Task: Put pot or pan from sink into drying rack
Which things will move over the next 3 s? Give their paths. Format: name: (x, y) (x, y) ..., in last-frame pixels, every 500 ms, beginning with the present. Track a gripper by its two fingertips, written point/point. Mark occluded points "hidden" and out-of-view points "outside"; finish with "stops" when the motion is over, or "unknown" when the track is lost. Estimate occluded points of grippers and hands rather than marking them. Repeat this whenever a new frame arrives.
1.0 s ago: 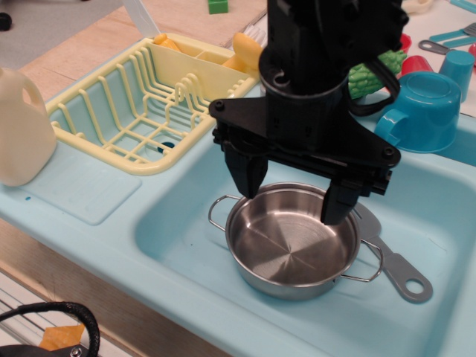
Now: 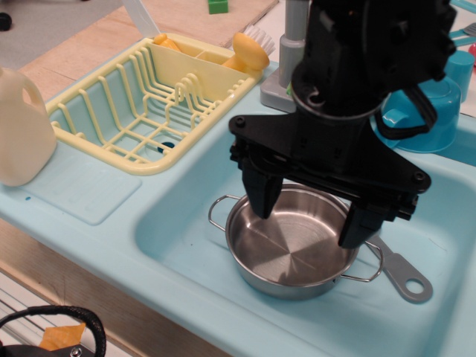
small steel pot: (293, 241) (293, 241) (293, 241) (279, 241) (266, 242) (266, 213) (240, 150)
black robot gripper: (264, 217)/(347, 247) (290, 248)/(373, 277) (296, 263)/(371, 292) (299, 268)/(350, 291) (301, 273)/(328, 290) (311, 243)/(328, 258) (284, 186)/(300, 202)

